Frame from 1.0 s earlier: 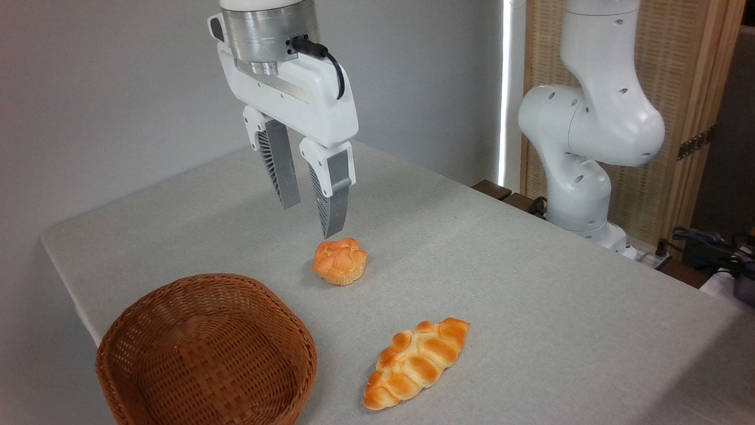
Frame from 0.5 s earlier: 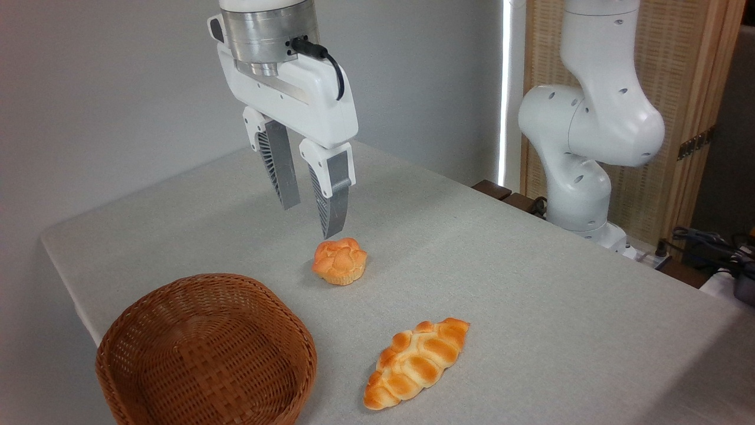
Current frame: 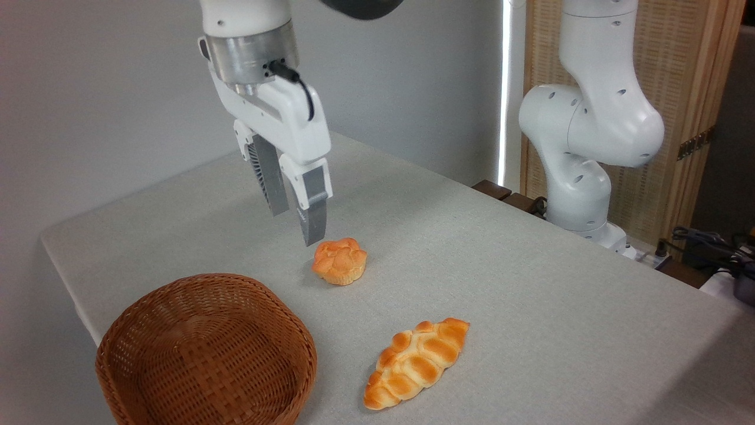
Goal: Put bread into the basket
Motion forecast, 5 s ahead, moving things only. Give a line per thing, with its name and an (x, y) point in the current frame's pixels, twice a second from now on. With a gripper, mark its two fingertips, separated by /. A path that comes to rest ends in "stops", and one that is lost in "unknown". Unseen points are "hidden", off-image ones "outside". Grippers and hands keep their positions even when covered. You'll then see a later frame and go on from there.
round golden bread roll: (340, 261) (340, 261) (340, 261) (341, 259) (342, 256) (313, 241) (225, 273) (206, 301) (203, 328) (202, 345) (202, 345)
robot gripper: (314, 243)/(280, 212) (324, 254)/(302, 227) (341, 267)/(321, 240) (348, 270)/(332, 248) (347, 266)/(337, 253) (317, 252)/(310, 241) (230, 282)/(226, 269) (205, 301)/(202, 283) (196, 317)/(193, 293) (211, 314)/(204, 286) (265, 283)/(244, 255)

